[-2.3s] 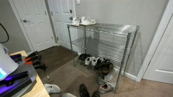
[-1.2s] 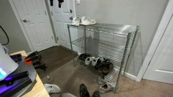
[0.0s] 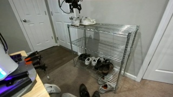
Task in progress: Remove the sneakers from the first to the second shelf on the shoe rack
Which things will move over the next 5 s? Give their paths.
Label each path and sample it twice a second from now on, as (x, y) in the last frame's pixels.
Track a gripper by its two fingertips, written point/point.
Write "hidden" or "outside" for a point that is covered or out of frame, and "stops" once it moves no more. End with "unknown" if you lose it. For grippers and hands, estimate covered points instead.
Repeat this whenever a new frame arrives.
gripper: (79, 13)/(74, 13) (81, 17)/(75, 16) (81, 19)/(76, 19) (79, 19)/(77, 19) (76, 16)/(75, 16) (76, 17)/(74, 16) (80, 15)/(75, 13) (82, 17)/(76, 15) (84, 16)/(78, 16) (86, 18)/(80, 19) (86, 15)/(81, 16)

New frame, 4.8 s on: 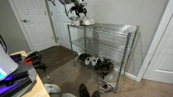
gripper: (86, 16)/(80, 17) (86, 13)/(81, 15) (86, 13)/(81, 14) (88, 17)/(84, 17) (89, 17)/(85, 17) (90, 18)/(86, 18) (90, 17)/(86, 18) (89, 17)/(85, 19) (89, 16)/(85, 19) (89, 15)/(86, 19) (89, 15)/(86, 18)

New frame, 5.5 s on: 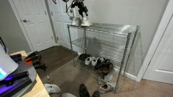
gripper: (87, 16)/(83, 18) (85, 12)/(81, 12) (82, 13)/(77, 13) (81, 17)/(74, 17) (80, 18)/(74, 17) (78, 17)/(72, 16) (80, 17)/(74, 16) (83, 17)/(77, 17) (85, 15)/(79, 17) (85, 18)/(79, 19) (83, 21)/(77, 22)

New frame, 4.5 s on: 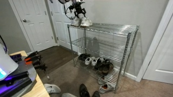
white sneaker: (76, 22) (76, 22) (76, 22) (76, 22) (75, 19) (72, 13) (68, 10) (64, 10) (65, 20) (72, 30) (76, 33)
white sneaker: (86, 22) (86, 22) (86, 22) (85, 22) (83, 19) (81, 13) (77, 9) (72, 8) (72, 19) (79, 31) (82, 35)
gripper: (85, 17)/(79, 19) (83, 21)/(77, 22) (80, 23)/(77, 23) (79, 23)/(77, 23) (78, 21)/(77, 21) (75, 13)/(73, 13) (70, 9)/(69, 9) (63, 5)/(62, 5) (62, 13)/(61, 14) (73, 31)/(72, 31) (76, 34)/(75, 34)

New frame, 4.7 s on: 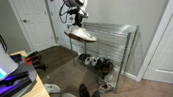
white sneaker: (75, 33) (76, 34) (77, 39) (77, 45) (78, 46) (79, 46) (79, 46) (81, 44) (83, 46) stops
white sneaker: (82, 35) (82, 35) (83, 41) (84, 47) (85, 47) (87, 48) (86, 47) (89, 46) (90, 47) stops
gripper: (75, 33)/(74, 33) (76, 34)/(75, 34) (76, 39)/(75, 39) (78, 46)/(77, 46) (81, 48)/(80, 48) (81, 49)/(80, 49) (80, 48)/(79, 48) (83, 46)/(82, 45) (84, 48)/(83, 48) stops

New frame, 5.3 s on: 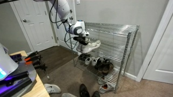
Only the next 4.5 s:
gripper: (84, 48)/(83, 48) (85, 46)/(84, 46) (85, 46)/(84, 46) (86, 46)/(83, 45) (86, 45)/(81, 44) (87, 44)/(81, 43) (88, 38)/(82, 38) (88, 37)/(82, 37) (80, 42)/(74, 41) (75, 41)/(69, 40)

